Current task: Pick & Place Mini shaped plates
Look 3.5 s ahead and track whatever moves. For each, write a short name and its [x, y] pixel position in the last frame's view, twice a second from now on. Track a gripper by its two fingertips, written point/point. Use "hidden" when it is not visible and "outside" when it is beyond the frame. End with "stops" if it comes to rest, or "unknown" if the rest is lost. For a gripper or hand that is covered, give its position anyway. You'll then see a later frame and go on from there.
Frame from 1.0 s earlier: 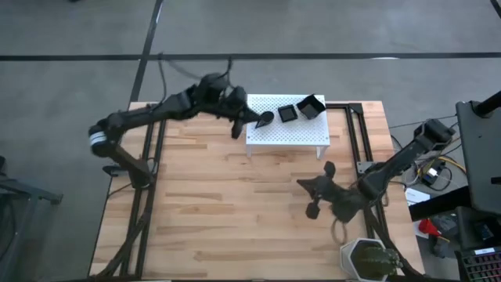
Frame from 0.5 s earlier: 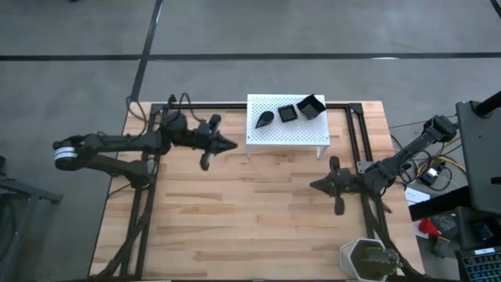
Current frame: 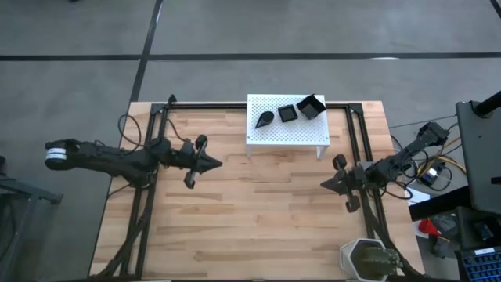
robot's left gripper: [222, 163]/[222, 163] [210, 171]/[210, 171] [200, 179]/[200, 179] [202, 173]/[202, 173] stops

